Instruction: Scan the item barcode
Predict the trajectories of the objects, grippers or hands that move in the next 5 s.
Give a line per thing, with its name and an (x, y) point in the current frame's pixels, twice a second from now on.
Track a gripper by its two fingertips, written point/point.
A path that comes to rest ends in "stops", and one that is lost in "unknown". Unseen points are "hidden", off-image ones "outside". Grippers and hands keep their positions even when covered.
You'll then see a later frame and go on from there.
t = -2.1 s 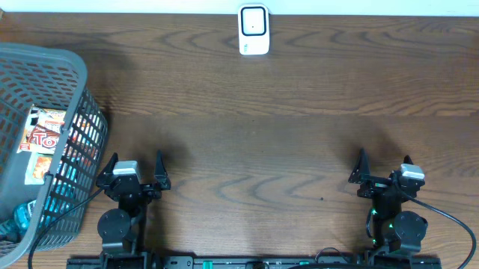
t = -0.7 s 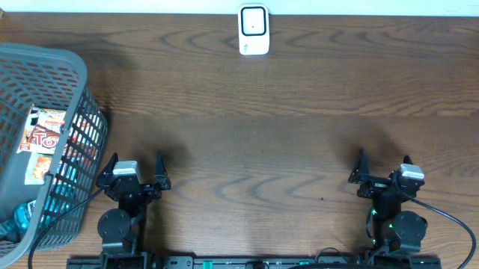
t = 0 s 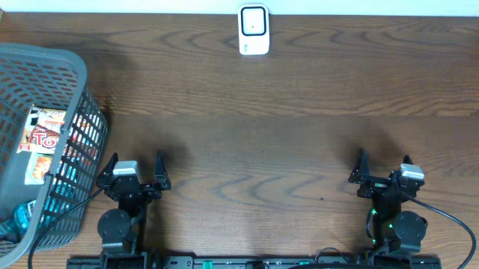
robot's left gripper: (118, 154)/(158, 152) (118, 154)/(158, 152) (118, 154)/(158, 152) (118, 154)/(158, 152) (127, 142)/(170, 149) (99, 107)/(149, 107) (109, 105)/(156, 104) outside/(29, 81) (11, 159)/(34, 123) (42, 173)/(61, 147) (48, 173)/(66, 148)

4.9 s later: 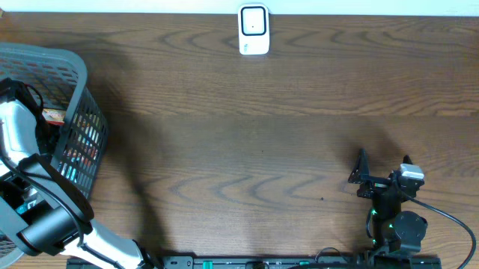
small orange tissue pack: hidden hidden hidden (34, 155) hidden hidden hidden hidden hidden hidden (276, 145)
robot's left gripper: (49, 175)/(67, 149) (50, 172)/(63, 154) (56, 171)/(60, 166) (27, 151)/(30, 148) (16, 148)/(17, 146) (81, 74)/(83, 72) (235, 97)/(237, 98) (266, 122)/(267, 123) (265, 124)/(267, 124) (265, 138)/(282, 143) (242, 109)/(280, 119)

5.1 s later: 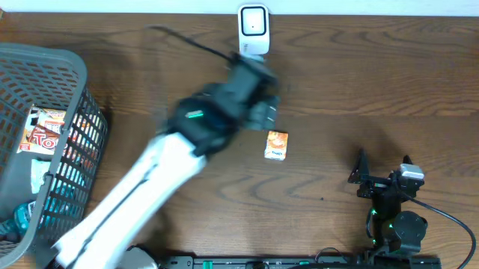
blue Listerine bottle: (28, 217) (28, 217) hidden hidden hidden hidden hidden (6, 122) (87, 101) (213, 108) (244, 134)
robot's left gripper: (226, 93)/(268, 102) (22, 136)/(59, 97) (1, 224)/(1, 179) (23, 229)/(22, 191) (37, 229)/(36, 194) (46, 225)/(43, 199) (51, 217)/(51, 194) outside (87, 81)/(93, 60) (215, 112)/(240, 109) (236, 130)/(257, 132)

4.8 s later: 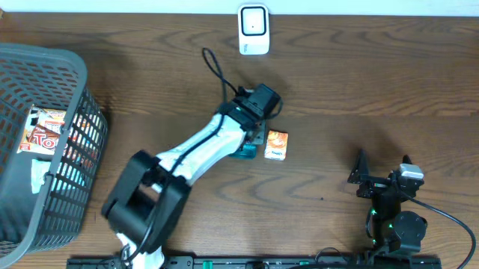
robot's left gripper: (233, 127)/(255, 130) (235, 134)/(256, 136) (227, 137)/(259, 139) (208, 99)/(251, 99) (106, 106)/(152, 90) (87, 105)/(129, 81) (57, 112)/(95, 80) (1, 157)/(28, 112) (25, 195)/(29, 153) (61, 194)/(63, 160) (67, 192)/(69, 170)

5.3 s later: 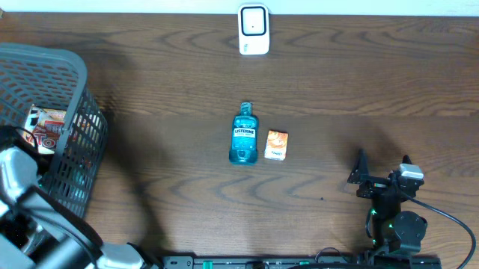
light teal wipes packet: (57, 176) (61, 128) (119, 102) (188, 140) (174, 176) stops
robot's left gripper: (67, 189)/(68, 172) (19, 142)/(19, 122) (135, 104)/(145, 100) (200, 128)/(217, 124) (201, 138)/(216, 132) (192, 141)/(224, 128) (189, 144)/(220, 132) (184, 128)/(218, 116) (170, 96)/(207, 84) (132, 66)/(178, 58) (19, 92)/(63, 56)

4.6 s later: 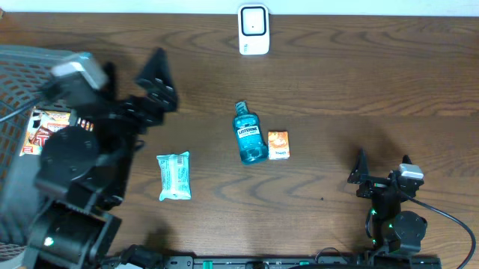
red Top snack bar: (63, 148) (63, 148) (63, 148) (63, 148) (63, 148) (62, 148) (56, 146) (39, 110) (102, 118) (166, 126) (229, 134)
robot's left gripper: (111, 62)/(157, 49) (1, 104)/(43, 64) (2, 143)/(23, 100) (41, 155)/(57, 122) (68, 158)/(79, 139) (76, 158)/(80, 152) (58, 145)/(59, 144) (58, 102)/(59, 101) (189, 102)/(191, 102) (217, 135)/(219, 135) (213, 143)/(237, 135)

